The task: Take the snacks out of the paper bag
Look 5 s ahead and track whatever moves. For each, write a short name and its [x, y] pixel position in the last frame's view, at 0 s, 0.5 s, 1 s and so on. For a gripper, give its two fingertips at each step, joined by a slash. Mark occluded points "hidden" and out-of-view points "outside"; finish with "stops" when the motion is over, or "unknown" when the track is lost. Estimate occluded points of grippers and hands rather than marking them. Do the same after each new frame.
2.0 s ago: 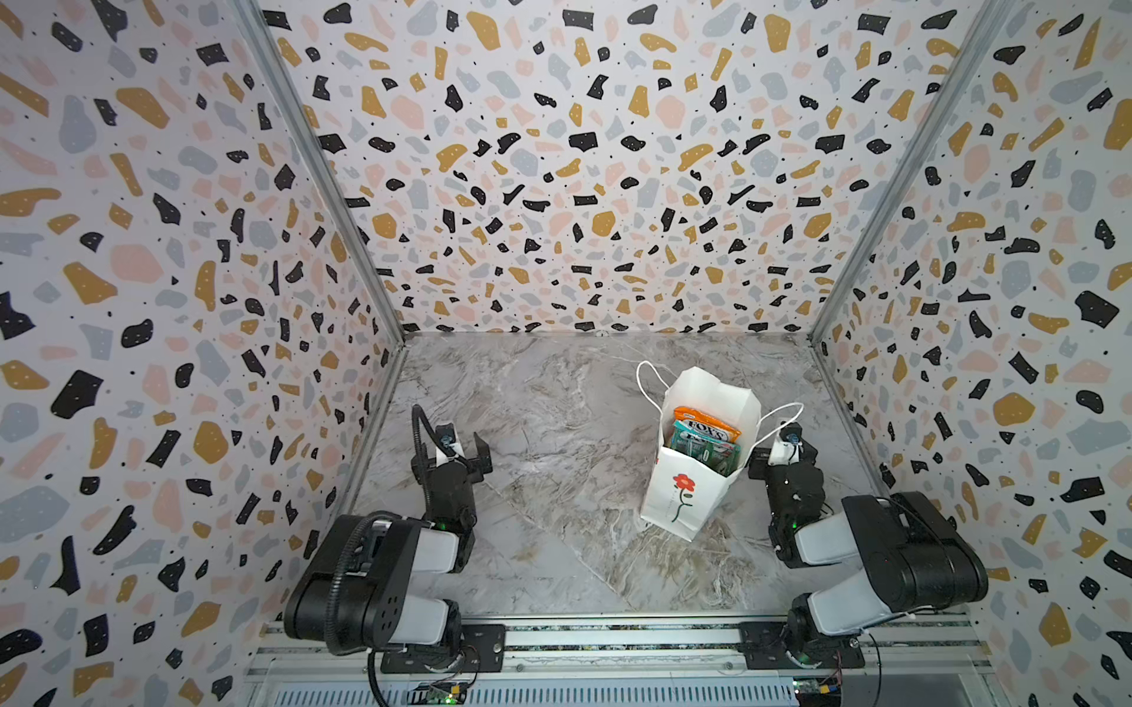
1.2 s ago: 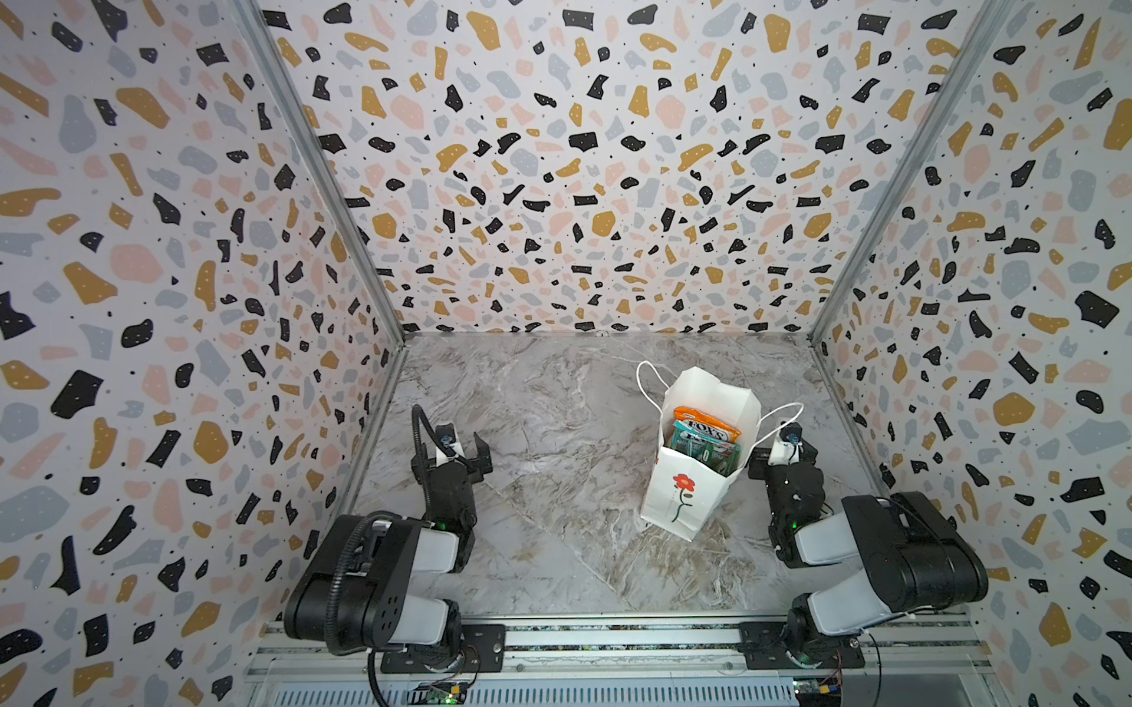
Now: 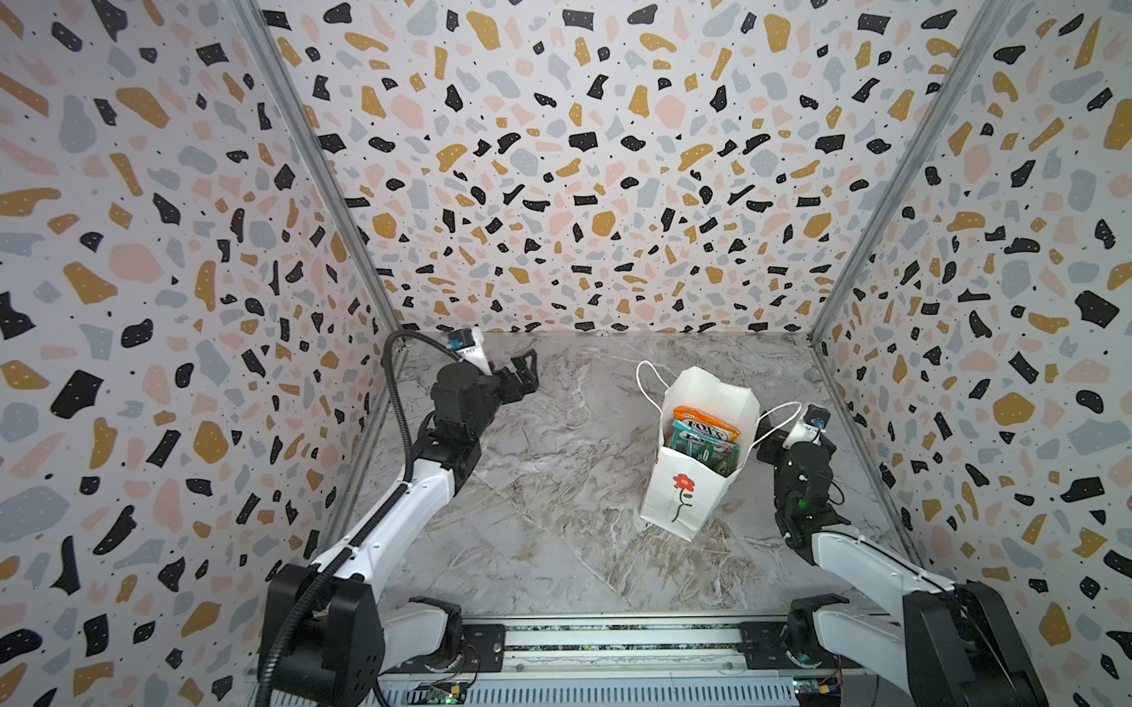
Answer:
white paper bag with red flower: [699, 454] [699, 454] [699, 454] [696, 453] [683, 447] [641, 420] [601, 391] [583, 374] [591, 387] [606, 414] [610, 429]
teal candy packet: [702, 445] [702, 445] [702, 445] [698, 444] [683, 437] [643, 411] [605, 381] [585, 364] [595, 378] [611, 401] [617, 413]
orange candy packet: [704, 433] [704, 433] [704, 433] [699, 432] [686, 425] [648, 400] [613, 375] [596, 356] [607, 372] [623, 397] [629, 408]
yellow-green candy packet: [700, 458] [700, 458] [700, 458] [696, 456] [681, 447] [639, 420] [596, 389] [575, 370] [584, 385] [598, 410] [603, 422]
dark green candy packet: hidden hidden hidden hidden hidden hidden hidden hidden [598, 405] [603, 418] [606, 430]
robot's left gripper: [495, 364]/[535, 354] [607, 358]/[640, 362] [642, 363]/[666, 362] [661, 371]/[663, 370] [651, 359]/[652, 359] [617, 333]/[618, 333] [589, 307]/[590, 307] [588, 295]/[588, 295] [600, 314]/[601, 315] [631, 357]/[632, 358] [635, 359]/[636, 359]
robot's right gripper: [766, 414]/[812, 429] [749, 433]/[792, 447] [746, 437]/[788, 449] [741, 441]/[783, 452] [719, 450]/[757, 456] [661, 459]/[691, 457] [608, 428]/[634, 425] [576, 404]/[599, 403] [608, 428]/[635, 426] [694, 425]/[727, 433] [683, 426]/[715, 418]

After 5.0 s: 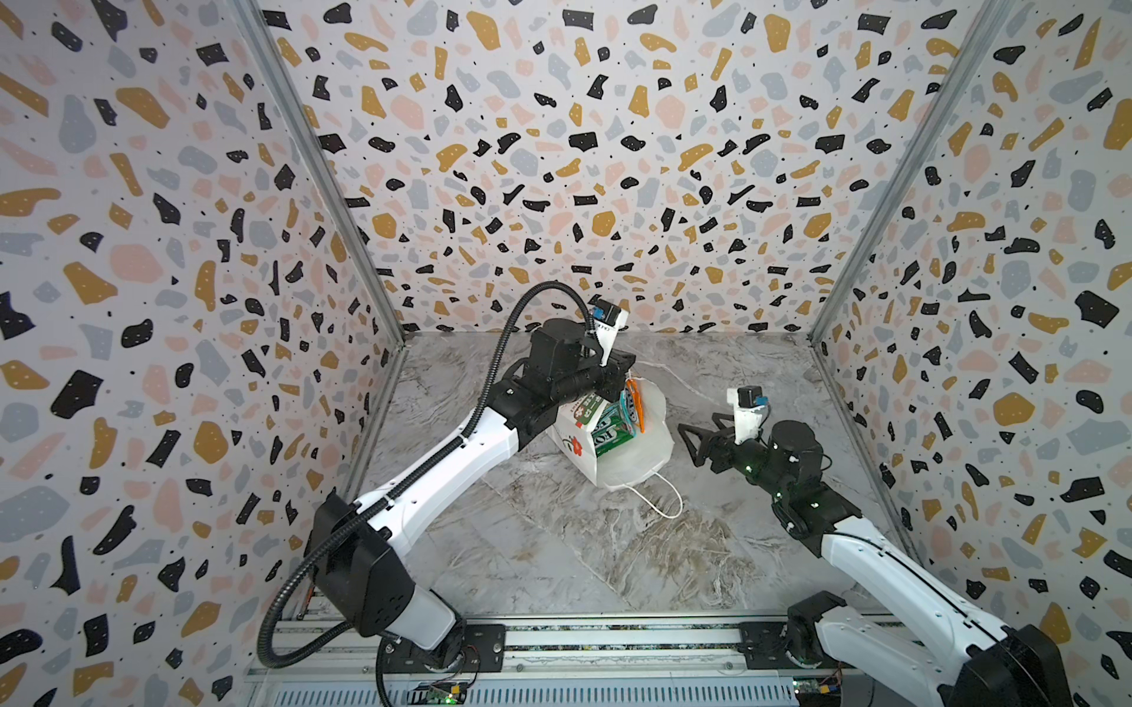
teal candy packet: [617, 414] [617, 414] [617, 414] [617, 414] [617, 414] [617, 414] [619, 413] [630, 409] [646, 403] [678, 395] [724, 391]
robot's right gripper: [679, 427]/[710, 418] [618, 457]/[640, 436] [610, 447]/[630, 430] [618, 428]/[632, 419] [621, 423]/[634, 416] [625, 421]/[629, 419] [627, 428]/[628, 428] [639, 428]/[639, 427] [653, 424]/[653, 424] [702, 396]/[702, 395] [758, 384]/[758, 383]

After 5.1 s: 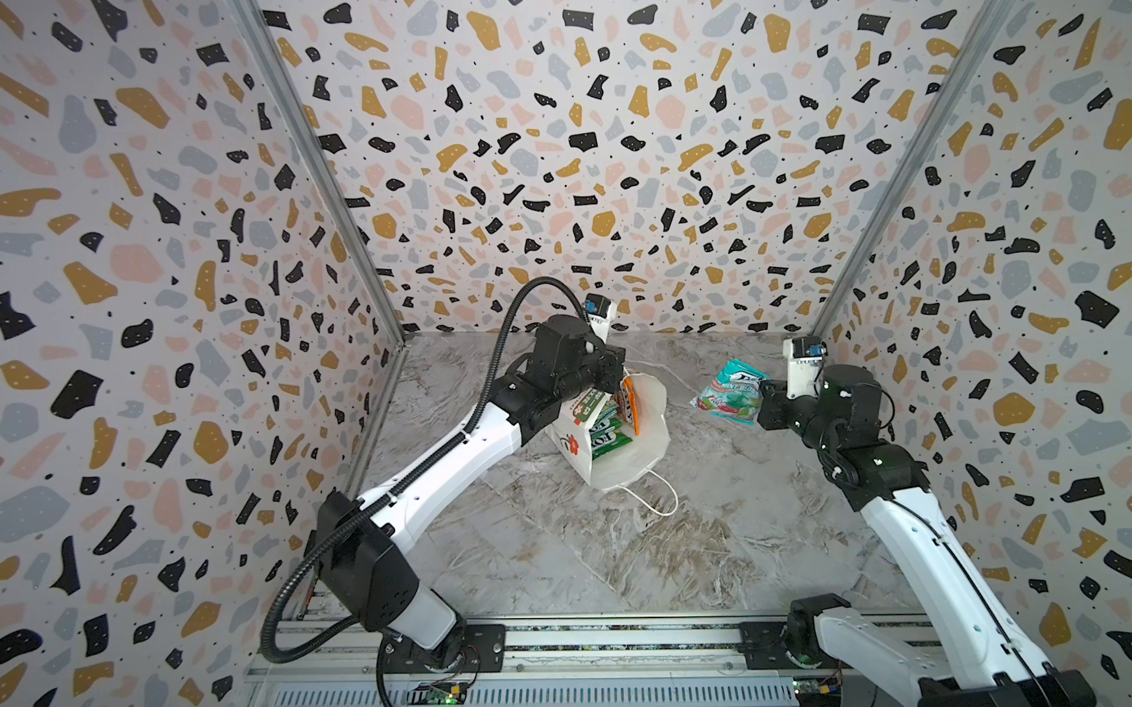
teal candy packet: [730, 391] [704, 392] [692, 389] [693, 387] [694, 393] stops
robot's right gripper: [761, 383]/[761, 383] [721, 392]/[721, 392] [699, 386]/[700, 386] [706, 391]/[706, 391] [707, 394]/[715, 398] [721, 393]/[738, 399] [706, 400]/[724, 396] [645, 446]/[661, 430] [624, 456]/[640, 441] [625, 443]/[639, 431] [625, 431]/[636, 423]

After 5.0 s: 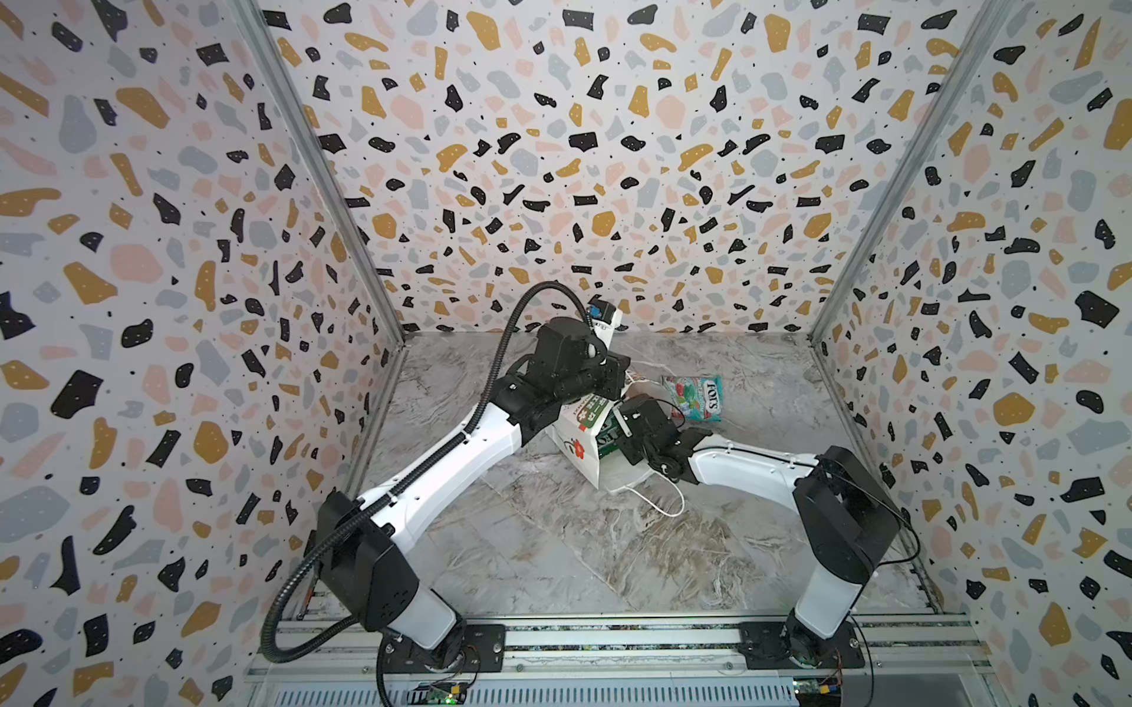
orange candy packet: hidden hidden hidden [631, 414] [642, 419] [656, 416] [697, 387] [754, 366] [749, 368] [742, 379] [746, 389]
robot's right gripper: [625, 431]/[636, 423] [625, 423]/[636, 416] [628, 424]/[628, 424] [638, 432]/[639, 432] [644, 435]/[644, 435] [654, 414]/[654, 414] [703, 364]/[703, 364] [765, 352]/[766, 352] [759, 353]/[759, 353] [746, 366]/[746, 366] [747, 396]/[747, 396]

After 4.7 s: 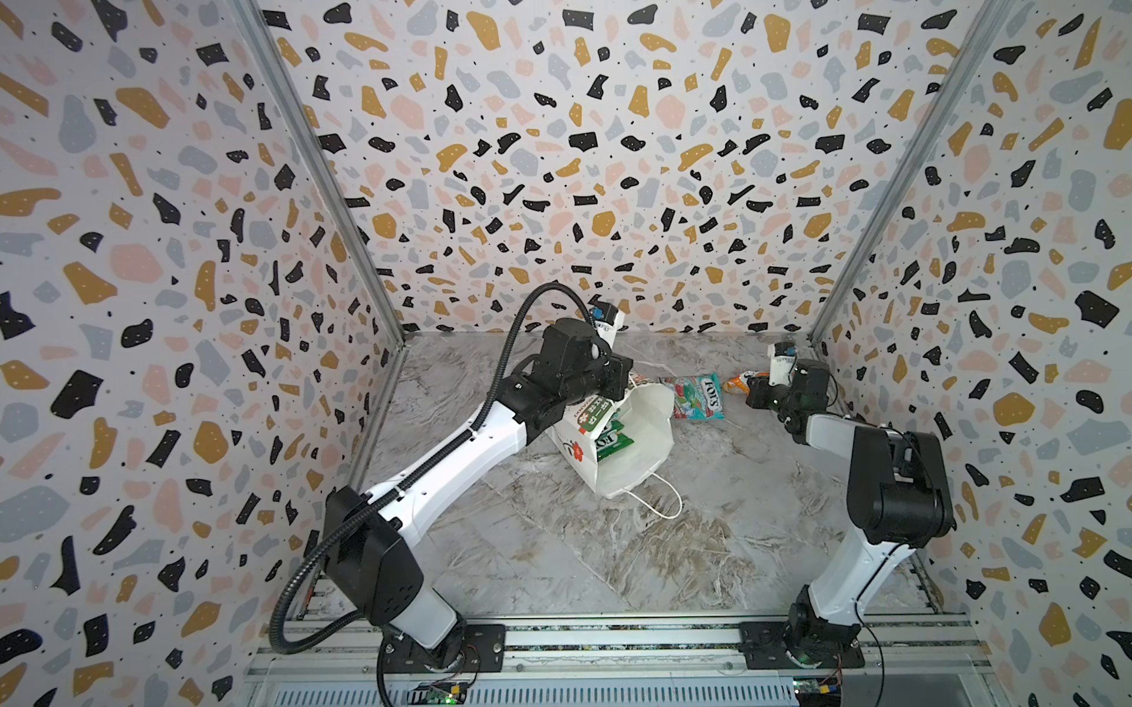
robot's right gripper: [748, 380]/[748, 380] [748, 406]/[748, 406] [749, 414]/[759, 416] [753, 423]/[773, 430] [727, 418]/[746, 420] [670, 441]/[685, 435] [627, 459]/[639, 449] [607, 469]/[620, 461] [601, 457]/[614, 455] [600, 423]/[610, 426] [589, 415]/[598, 420]

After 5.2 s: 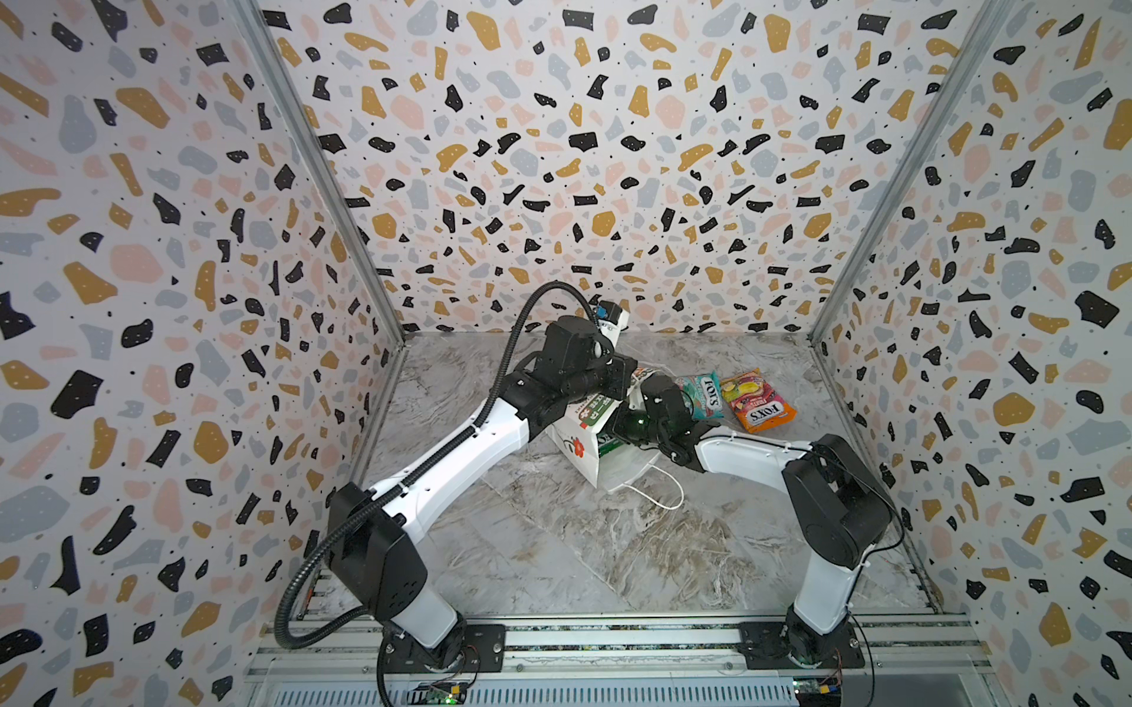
yellow-green candy packet: [607, 428] [609, 425] [612, 424] [619, 424] [632, 426] [671, 409] [728, 407] [723, 439] [701, 449] stops
robot's right gripper: [588, 414]/[598, 420] [584, 407]/[588, 410] [592, 415]/[592, 416] [606, 425]/[606, 425] [628, 432]/[629, 432] [674, 405]/[674, 405] [740, 401]/[741, 401] [725, 439]/[726, 439] [696, 450]/[696, 450] [707, 456]/[708, 456] [717, 456]/[734, 457]

